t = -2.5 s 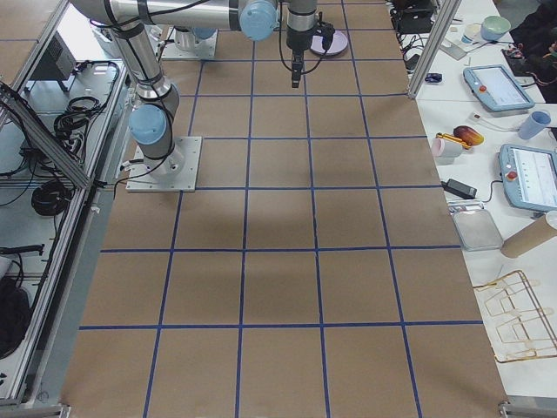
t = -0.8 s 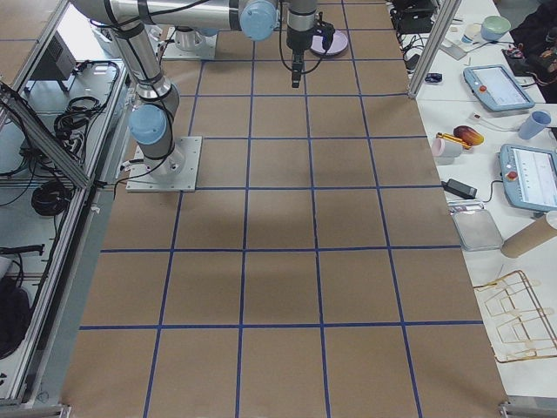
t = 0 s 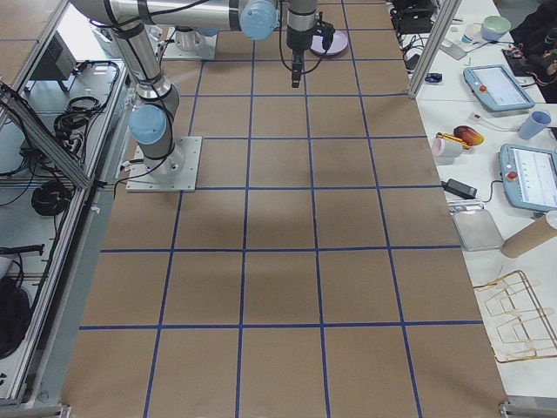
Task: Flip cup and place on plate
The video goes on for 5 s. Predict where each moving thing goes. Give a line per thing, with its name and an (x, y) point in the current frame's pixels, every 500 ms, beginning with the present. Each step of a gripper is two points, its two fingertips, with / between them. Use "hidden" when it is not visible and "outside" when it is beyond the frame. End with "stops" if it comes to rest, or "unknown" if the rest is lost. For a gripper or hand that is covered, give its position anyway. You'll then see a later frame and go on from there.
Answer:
pale green cup: hidden hidden hidden hidden hidden hidden hidden (329, 7) (330, 14) (332, 25) (332, 29)
right gripper: outside outside outside outside outside outside outside (327, 10)/(327, 3) (328, 16)/(328, 9) (329, 28)/(329, 20) (328, 29)/(328, 20)

